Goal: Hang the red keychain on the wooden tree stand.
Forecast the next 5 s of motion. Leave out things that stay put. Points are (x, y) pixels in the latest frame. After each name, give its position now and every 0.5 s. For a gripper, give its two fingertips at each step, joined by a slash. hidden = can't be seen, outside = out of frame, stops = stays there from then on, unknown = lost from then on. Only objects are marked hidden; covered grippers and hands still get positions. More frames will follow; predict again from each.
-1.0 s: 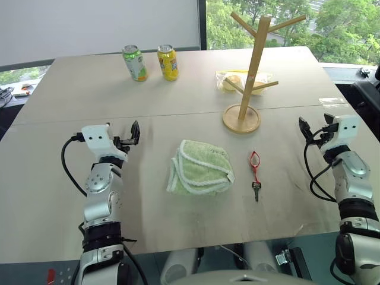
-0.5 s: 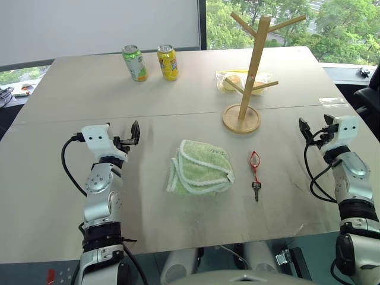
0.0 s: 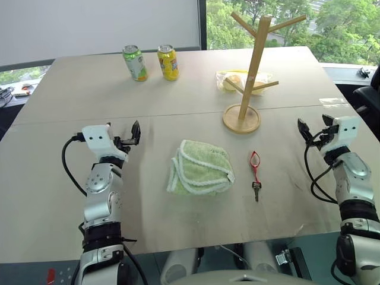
green towel: (201, 168) (202, 167) (203, 167) (204, 167) (199, 154) (194, 142) (101, 113) (92, 118) (106, 126) stops
left gripper: (109, 123)/(137, 121) (132, 127)/(156, 126) (159, 132)/(179, 131) (177, 147)/(195, 147) (177, 141)/(189, 140) (177, 135)/(183, 133) (92, 109)/(95, 108) (87, 112)/(90, 111) (126, 132)/(153, 131) (179, 173)/(194, 200) (176, 192)/(186, 224)
right gripper: (298, 119)/(322, 115) (289, 151)/(305, 136) (278, 183)/(287, 159) (274, 197)/(278, 168) (273, 195)/(278, 166) (272, 193)/(277, 164) (270, 189)/(276, 160) (268, 183)/(275, 155) (264, 156)/(283, 140) (261, 159)/(284, 150) (250, 173)/(273, 163)

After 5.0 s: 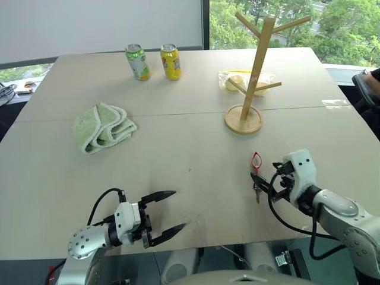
red keychain with key: (257, 177) (257, 177) (256, 176) (256, 176) (320, 152) (341, 128) (310, 99) (270, 95) (262, 91) (254, 87) (245, 87)
left gripper: (176, 192)/(186, 224) (179, 201)/(188, 236) (180, 198)/(189, 233) (180, 195)/(189, 229) (190, 177)/(200, 210) (194, 167)/(206, 199) (195, 166)/(207, 196) (194, 155)/(210, 182) (193, 130)/(213, 155) (192, 105)/(217, 127) (195, 99)/(220, 119)
right gripper: (250, 173)/(273, 163) (247, 175)/(268, 166) (250, 172)/(263, 167) (254, 170)/(257, 168) (317, 149)/(321, 147) (344, 125)/(348, 123) (313, 98)/(316, 95) (267, 95)/(270, 92) (261, 92)/(264, 89) (254, 88)/(257, 85) (251, 89)/(263, 80)

